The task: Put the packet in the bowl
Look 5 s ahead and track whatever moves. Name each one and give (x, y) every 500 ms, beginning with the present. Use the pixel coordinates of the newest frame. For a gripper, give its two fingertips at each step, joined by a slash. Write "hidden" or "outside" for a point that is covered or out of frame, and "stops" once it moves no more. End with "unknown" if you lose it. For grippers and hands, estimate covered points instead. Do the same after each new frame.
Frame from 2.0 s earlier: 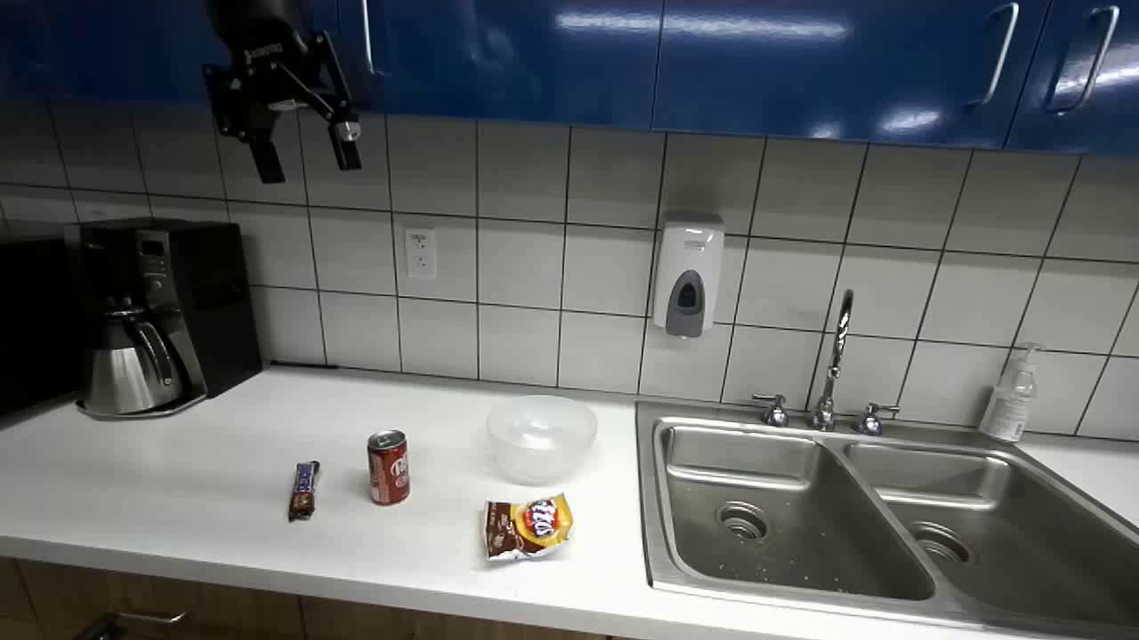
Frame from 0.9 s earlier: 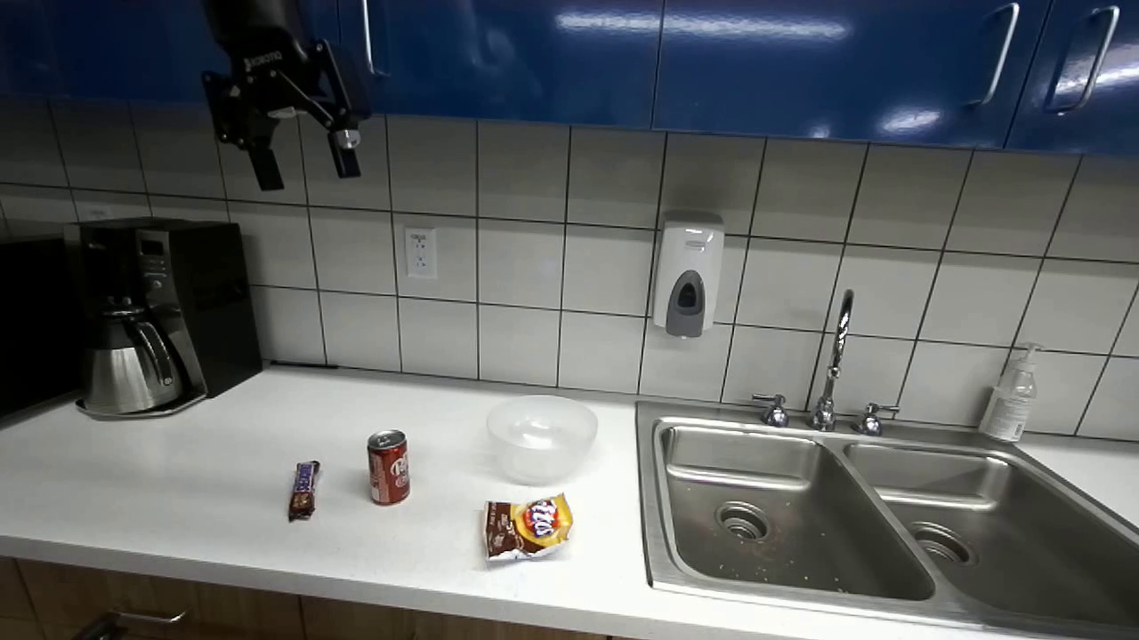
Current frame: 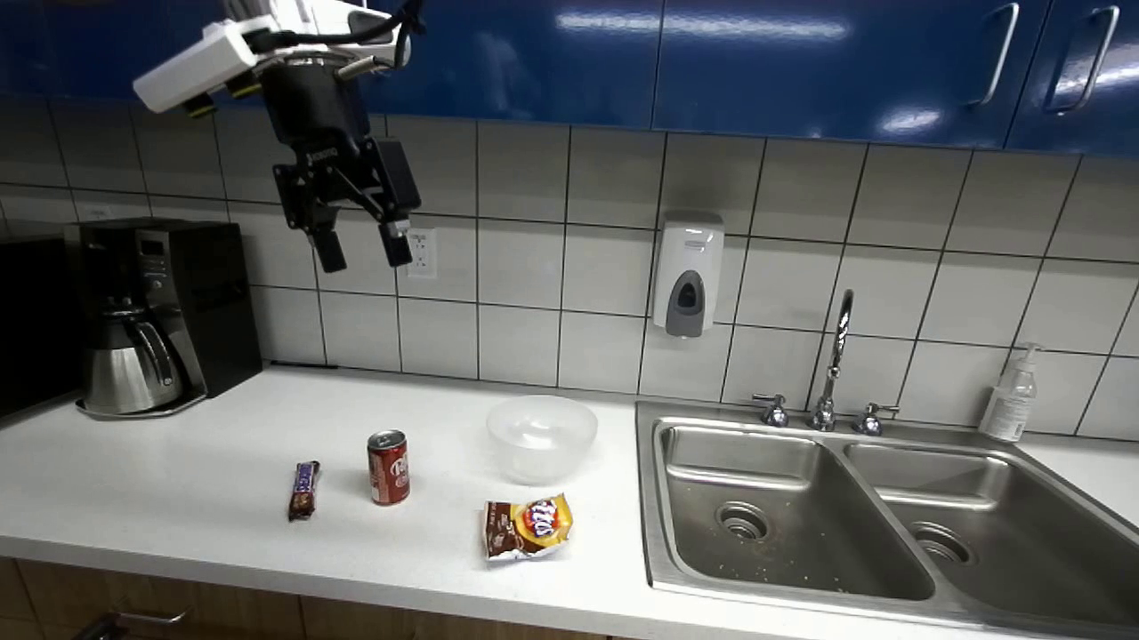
gripper: (403, 261)/(338, 269) (458, 306)/(395, 309) (515, 372)/(453, 364) (539, 424)/(480, 407) (547, 465)/(493, 443) (538, 492)/(489, 470) (543, 515)/(499, 492) (554, 523)/(511, 501) (559, 525)/(517, 504) (544, 527)/(526, 519) (536, 523)/(536, 523)

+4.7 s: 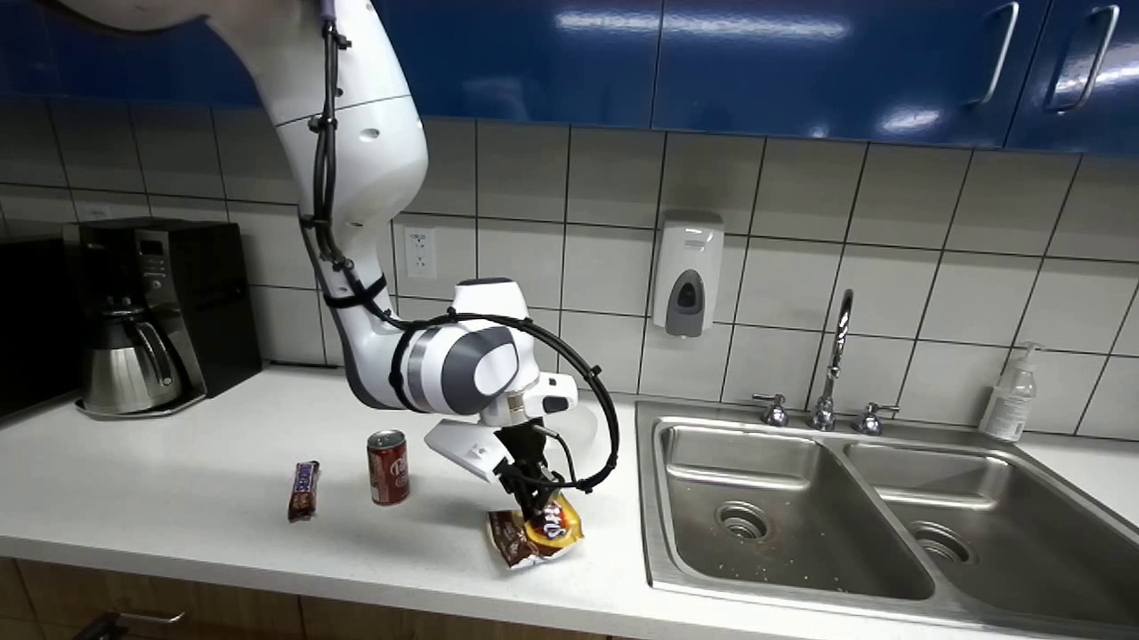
Fritos chip packet: (536, 530) (545, 509) (555, 489) (550, 462) (544, 434) (538, 414) (533, 420) stops
gripper: (539, 526)/(531, 522) (538, 522)/(538, 522) (556, 482)/(555, 482) (562, 441)/(562, 440) (550, 418)/(550, 418) (542, 407)/(541, 407) (531, 417)/(531, 417) (528, 426)/(523, 424) (549, 421)/(526, 411) (570, 403)/(537, 390) (581, 390)/(545, 376)

